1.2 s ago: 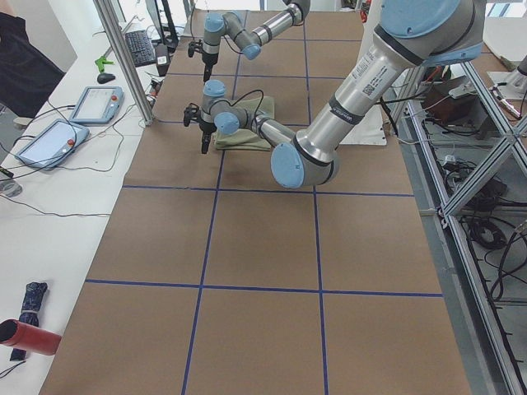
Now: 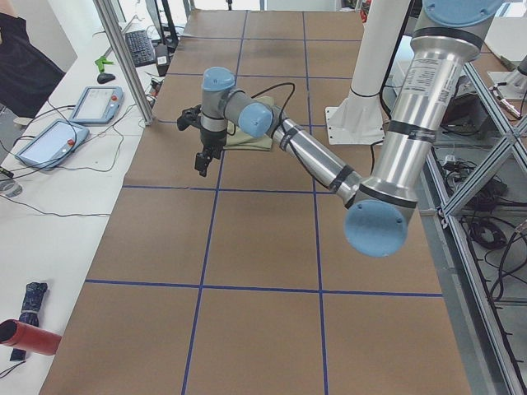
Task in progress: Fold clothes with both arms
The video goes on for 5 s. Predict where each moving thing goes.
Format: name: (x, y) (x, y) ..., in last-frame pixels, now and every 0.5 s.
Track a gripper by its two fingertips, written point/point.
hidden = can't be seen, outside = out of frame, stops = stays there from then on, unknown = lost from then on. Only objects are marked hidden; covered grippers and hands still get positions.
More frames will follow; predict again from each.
robot's left gripper: (204, 180)/(218, 164) (224, 227)/(233, 203) (240, 260)/(250, 234) (253, 278)/(262, 251) (261, 283)/(268, 255) (263, 281)/(269, 252) (251, 273)/(259, 245) stops
robot's right gripper: (233, 10)/(231, 3) (254, 11)/(252, 4) (256, 9)/(255, 2) (260, 7)/outside stops

